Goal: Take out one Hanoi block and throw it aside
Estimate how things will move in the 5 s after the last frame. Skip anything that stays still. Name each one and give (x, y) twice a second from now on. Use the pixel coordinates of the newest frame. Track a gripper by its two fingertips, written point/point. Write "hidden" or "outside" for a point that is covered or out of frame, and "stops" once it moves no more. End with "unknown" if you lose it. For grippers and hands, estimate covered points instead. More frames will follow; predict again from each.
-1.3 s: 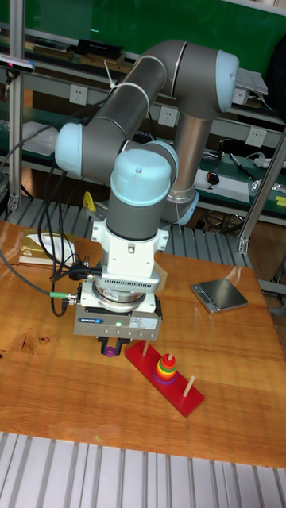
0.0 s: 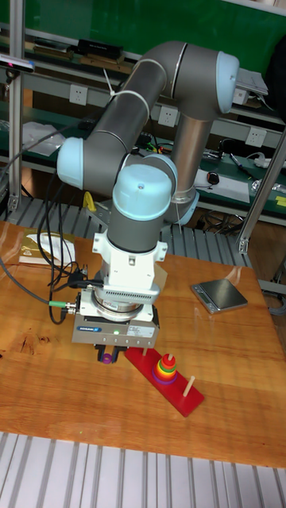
small purple ring: (107, 358) (108, 364) (109, 371) (109, 379) (109, 378) (110, 375) (111, 371) (112, 373) (111, 377) (110, 378) (109, 380)
robot gripper: (100, 361)/(114, 362) (101, 366)/(114, 368) (102, 374)/(115, 375) (103, 381)/(116, 383) (103, 380)/(116, 382) (104, 377)/(117, 379) (105, 374)/(118, 375) (105, 375)/(118, 377) (104, 379)/(117, 381) (103, 381)/(116, 383) (103, 383)/(116, 384)

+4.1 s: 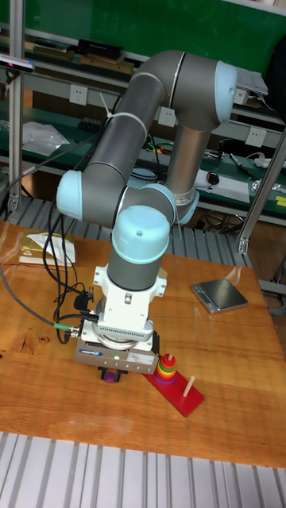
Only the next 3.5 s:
robot gripper: (104, 379)/(117, 382) (103, 381)/(116, 383) (103, 383)/(116, 385) (102, 382)/(117, 383) (101, 379)/(121, 380) (100, 376)/(124, 377) (104, 368)/(126, 369) (108, 362)/(122, 362)

